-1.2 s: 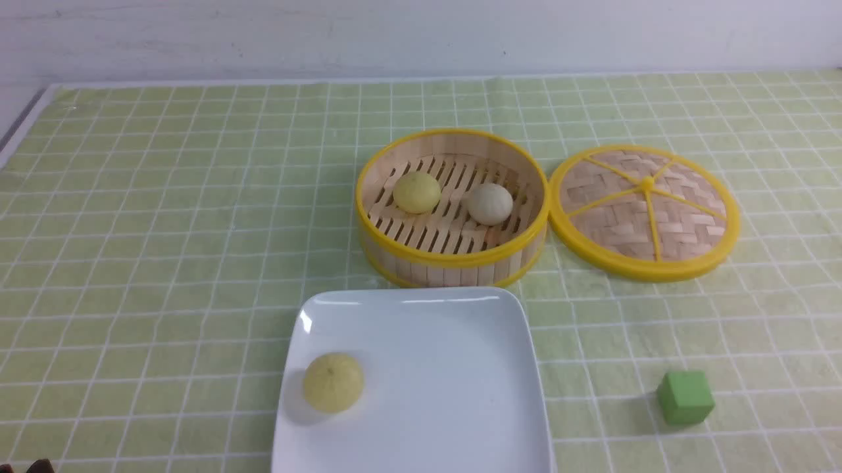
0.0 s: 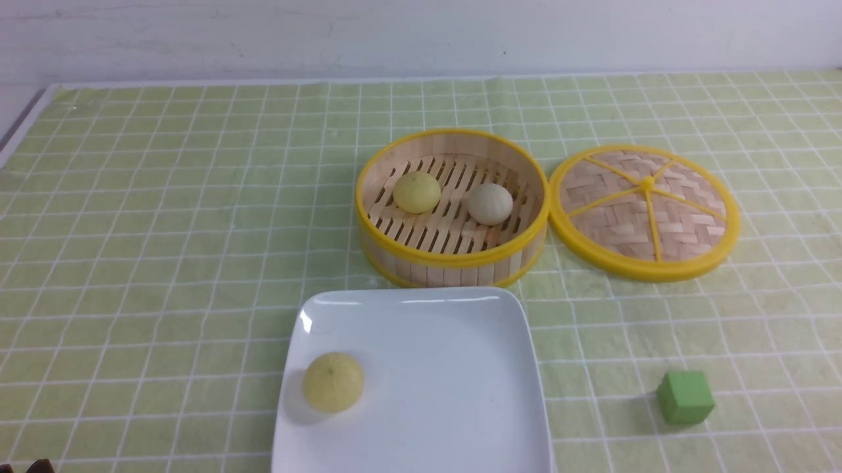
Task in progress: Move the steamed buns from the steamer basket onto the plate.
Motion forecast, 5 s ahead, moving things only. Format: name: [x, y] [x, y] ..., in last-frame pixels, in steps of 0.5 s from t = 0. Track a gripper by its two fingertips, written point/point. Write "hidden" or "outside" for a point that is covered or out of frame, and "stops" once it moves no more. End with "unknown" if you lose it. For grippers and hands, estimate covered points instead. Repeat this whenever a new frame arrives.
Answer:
white steamed bun: [489, 204] [489, 204] [489, 204] [489, 204] [489, 215] [485, 272] [481, 330] [476, 366] [470, 370] stops
robot's left gripper: outside outside/[82, 465] [59, 420]/[61, 408] [42, 471]/[43, 471] [98, 442]/[100, 441] [96, 440]/[104, 438] [95, 442]/[105, 439] [97, 429]/[111, 424] [193, 352]/[204, 349] [393, 183]/[404, 181] [391, 166]/[428, 169]
robot's right gripper: outside outside outside [758, 375]/[759, 375] [525, 224]/[531, 223] [469, 165]/[500, 159] [510, 167]/[514, 167] [431, 323]/[467, 314] [713, 241]/[713, 241] [751, 323]/[751, 323] [746, 309]/[747, 309]

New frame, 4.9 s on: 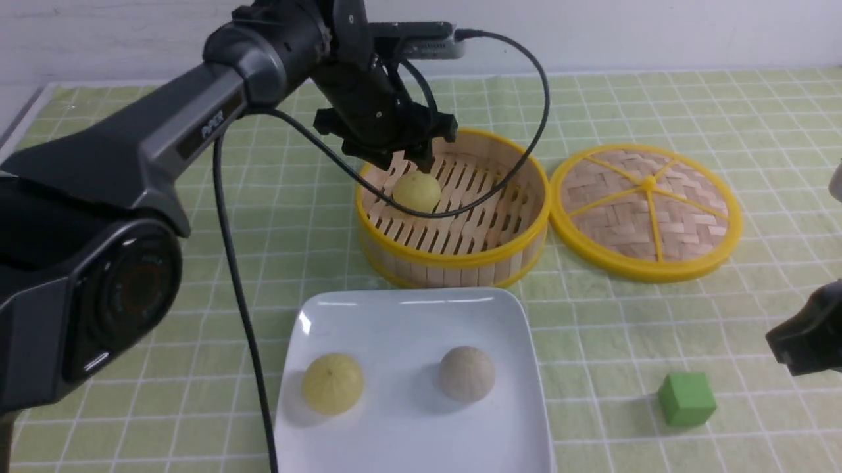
yellow steamed bun: [417, 192] [401, 155] [376, 135] [408, 354] stops
robot's left gripper: [393, 162]/[429, 165] [413, 186]/[418, 186] [365, 114]/[368, 115] [406, 333]/[424, 336] [400, 304]/[450, 308] [407, 299]/[443, 302] [389, 255]/[390, 255] [168, 278]/[168, 278] [44, 400]/[45, 400] [77, 412]/[80, 412] outside
robot's right gripper: [747, 311]/[748, 311] [745, 310]/[747, 309] [746, 320]/[749, 319] [812, 349]/[817, 347] outside outside outside outside stops

